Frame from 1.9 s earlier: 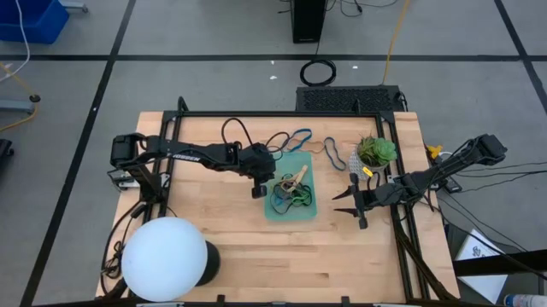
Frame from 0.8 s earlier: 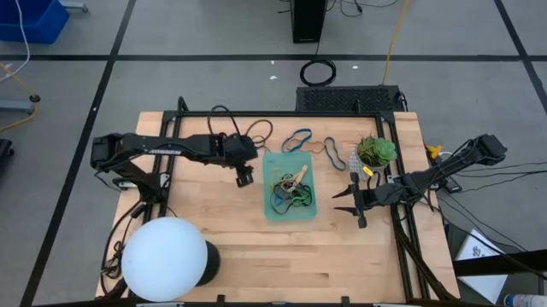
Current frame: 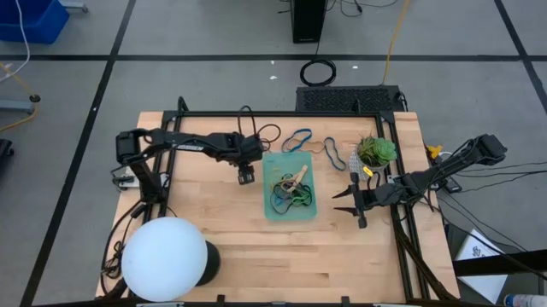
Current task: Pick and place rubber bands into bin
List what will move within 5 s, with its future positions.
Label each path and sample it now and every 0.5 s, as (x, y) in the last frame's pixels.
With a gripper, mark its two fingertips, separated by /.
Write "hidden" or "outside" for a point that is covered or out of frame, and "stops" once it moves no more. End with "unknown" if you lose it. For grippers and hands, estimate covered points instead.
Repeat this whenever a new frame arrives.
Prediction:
robot's left gripper: (248, 158)/(251, 168) (249, 162)/(251, 172) (248, 165)/(251, 175) (249, 172)/(250, 174) (248, 173)/(248, 173) (253, 162)/(253, 163) (254, 158)/(256, 164) (247, 159)/(250, 169) (244, 164)/(246, 172) (244, 170)/(246, 178) (243, 169)/(245, 177)

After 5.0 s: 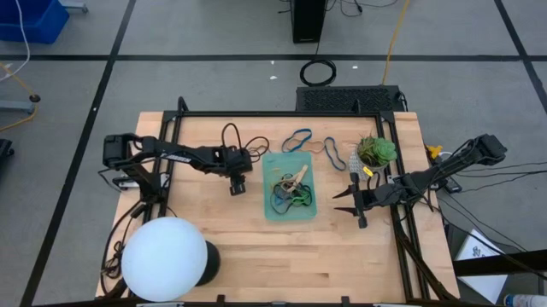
orange rubber band: hidden hidden hidden hidden (283, 159) (284, 163) (286, 170) (288, 176) stops
robot's left gripper: (243, 169)/(245, 177) (243, 173)/(244, 177) (247, 172)/(247, 172) (252, 162)/(253, 163) (280, 153)/(280, 153) (287, 168)/(287, 168) (286, 179)/(286, 180) (288, 178)/(288, 180) (288, 172)/(289, 179) (286, 157)/(287, 169) (264, 145)/(266, 156)
robot's right gripper: (334, 207)/(333, 198) (334, 207)/(333, 198) (334, 207)/(333, 198) (334, 207)/(333, 198) (334, 207)/(333, 198) (334, 208)/(333, 198) (334, 208)/(333, 198) (334, 207)/(333, 198) (334, 207)/(333, 198) (332, 207)/(331, 198) (330, 196)/(330, 186)

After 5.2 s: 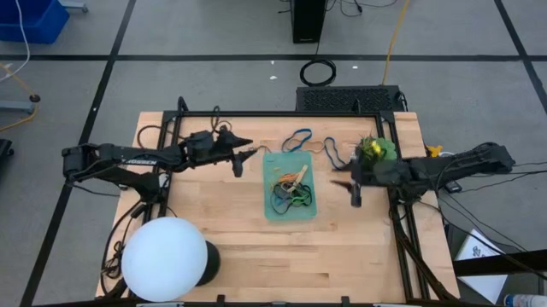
blue rubber band: (334, 153) hidden (334, 153) (334, 153) (334, 153) (334, 153) (334, 153) (335, 149) (338, 127) (331, 122) (309, 142)
robot's left gripper: (253, 141)/(257, 150) (239, 139)/(244, 147) (232, 138)/(237, 146) stops
robot's right gripper: (330, 180)/(331, 171) (324, 159)/(327, 151) (319, 163)/(321, 155) (324, 155)/(329, 148) (327, 158)/(331, 152) (327, 162)/(331, 156) (328, 164)/(332, 159) (328, 160)/(328, 160) (331, 136)/(331, 136) (331, 113)/(331, 113) (305, 137)/(305, 137)

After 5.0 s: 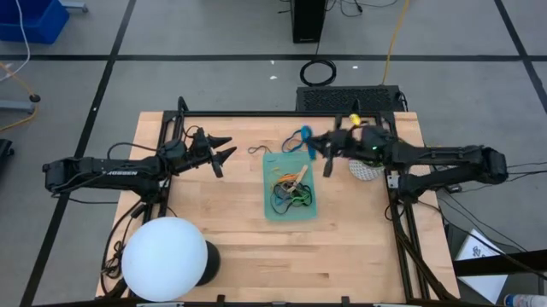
blue rubber band: (309, 142) (284, 168) (281, 182) (281, 182) (283, 182) (285, 182) stops
robot's right gripper: (305, 137)/(305, 137) (285, 175)/(285, 175) (288, 190)/(288, 189) (288, 190)/(288, 189) (288, 190)/(288, 189) (287, 191)/(287, 182) (294, 175)/(295, 165) (313, 151)/(315, 143) (319, 146)/(320, 139) (319, 144)/(320, 141) (313, 138)/(313, 138)

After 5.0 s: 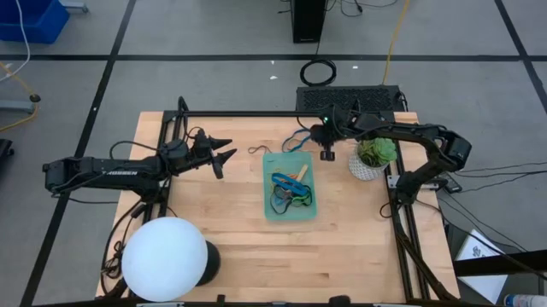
robot's right gripper: (313, 139)/(313, 139) (315, 138)/(316, 134) (319, 139)/(320, 130) (318, 146)/(319, 137) (317, 154)/(317, 145) (317, 158)/(316, 150) (315, 157)/(316, 149) (315, 156)/(316, 150) (319, 145)/(319, 145) (320, 128)/(320, 128) (317, 137)/(317, 137)

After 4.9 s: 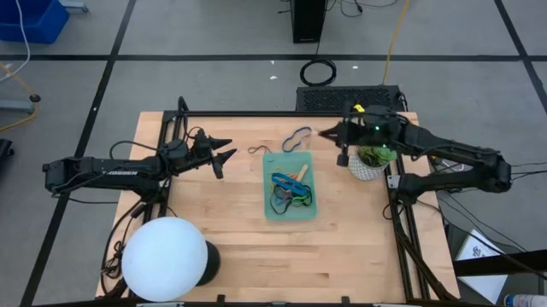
tan rubber band: (309, 138) (301, 160) (292, 182) (288, 195) (289, 193) stops
robot's right gripper: (319, 133)/(319, 133) (299, 170)/(299, 170) (293, 182)/(293, 182) (294, 186)/(294, 185) (294, 187)/(293, 183) (297, 182)/(295, 172) (302, 169)/(302, 158) (306, 131)/(309, 122) (304, 132)/(307, 125) (304, 133)/(307, 126) (306, 135)/(310, 129)

